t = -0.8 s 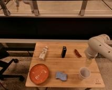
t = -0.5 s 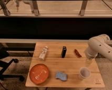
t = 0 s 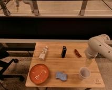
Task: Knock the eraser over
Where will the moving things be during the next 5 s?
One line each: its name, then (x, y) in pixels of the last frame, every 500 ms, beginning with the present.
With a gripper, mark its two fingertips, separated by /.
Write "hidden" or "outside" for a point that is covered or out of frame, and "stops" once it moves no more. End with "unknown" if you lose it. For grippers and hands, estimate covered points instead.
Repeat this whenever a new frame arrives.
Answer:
robot's right gripper: (87, 65)/(83, 53) (87, 65)/(83, 53) (86, 63)/(83, 52) (85, 61)/(83, 52) (82, 54)/(81, 52) (79, 52)/(79, 51) (77, 52)/(76, 51) (74, 51)/(74, 51) (73, 51)/(73, 50) (72, 50)/(72, 49) (71, 50)/(70, 49)

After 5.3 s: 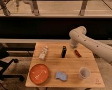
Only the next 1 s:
robot's right gripper: (70, 50)/(70, 50) (68, 50)/(68, 50) (66, 50)/(66, 49)

